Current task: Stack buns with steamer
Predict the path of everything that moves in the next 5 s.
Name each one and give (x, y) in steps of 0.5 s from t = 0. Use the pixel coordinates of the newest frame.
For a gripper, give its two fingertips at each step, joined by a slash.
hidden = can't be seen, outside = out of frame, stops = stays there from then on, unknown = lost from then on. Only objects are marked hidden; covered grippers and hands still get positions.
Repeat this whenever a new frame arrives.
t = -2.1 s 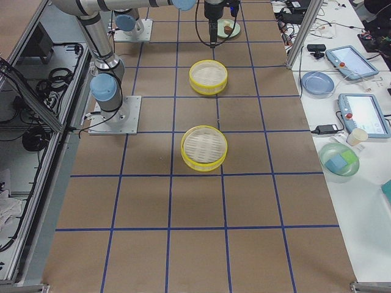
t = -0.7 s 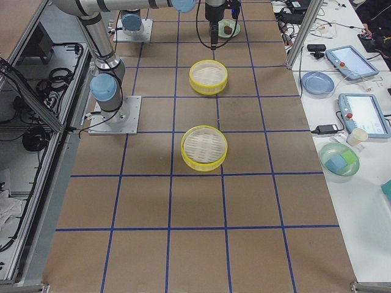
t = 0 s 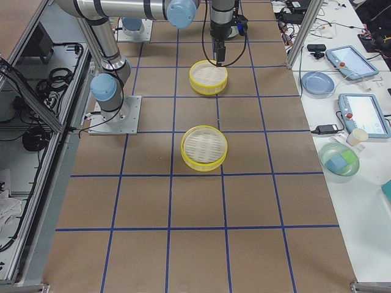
yellow steamer tray: (204, 148) (204, 148) (204, 148) (204, 148) (204, 148) (202, 147) (202, 141) (204, 125) (206, 109) (208, 96) (210, 87)
white bun: hidden hidden (227, 24) (227, 24) (227, 23) (230, 18) (232, 15) hidden hidden hidden hidden
robot's left gripper: (230, 9)/(235, 15) (227, 18)/(232, 24) (226, 19)/(231, 25) (226, 21)/(230, 26) (227, 24)/(229, 26) (231, 19)/(231, 20) (232, 18)/(233, 18) (226, 40)/(226, 41) (219, 57)/(219, 57) (215, 61)/(219, 64) (213, 59)/(219, 64)
robot's right gripper: (216, 53)/(219, 67) (213, 79)/(216, 95) (209, 120)/(214, 137) (204, 151)/(208, 167) (203, 158)/(207, 171) (205, 163)/(206, 169) (206, 164)/(207, 166) (207, 147)/(207, 148) (212, 125)/(212, 126) (217, 110)/(218, 111) (219, 98)/(219, 99)

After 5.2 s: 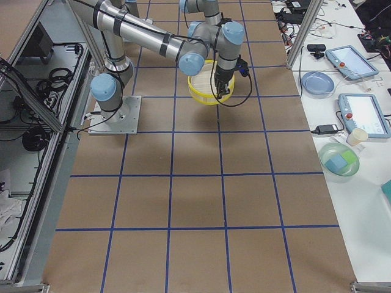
yellow steamer tray: (211, 83) (211, 75) (210, 71) stops
robot's left gripper: (217, 53)/(222, 59) (230, 26)/(236, 31) (232, 7)/(237, 12) (228, 12)/(232, 17) (226, 17)/(231, 23) (225, 20)/(229, 26) (224, 24)/(229, 30) (225, 28)/(229, 33) (226, 33)/(227, 35) (229, 28)/(229, 28) (229, 24)/(229, 24)
robot's right gripper: (218, 97)/(219, 98) (217, 88)/(218, 89) (216, 79)/(216, 80) (216, 80)/(216, 81) (215, 81)/(215, 82) (214, 80)/(215, 81) (214, 76)/(217, 82) (220, 50)/(224, 61) (218, 26)/(221, 37) (214, 26)/(216, 37) (213, 26)/(214, 38)

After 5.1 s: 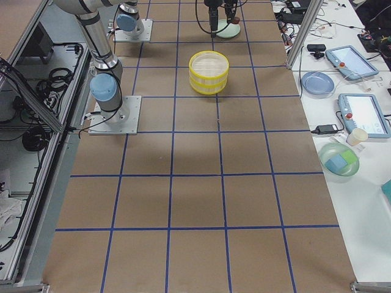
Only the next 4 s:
brown bun: (235, 20) (227, 31) (220, 42) (216, 53) (214, 61) stops
robot's left gripper: (228, 24)/(228, 24) (220, 31)/(220, 31) (212, 46)/(212, 46) (207, 54)/(207, 56) (208, 44)/(211, 52) (222, 16)/(225, 24) outside outside outside

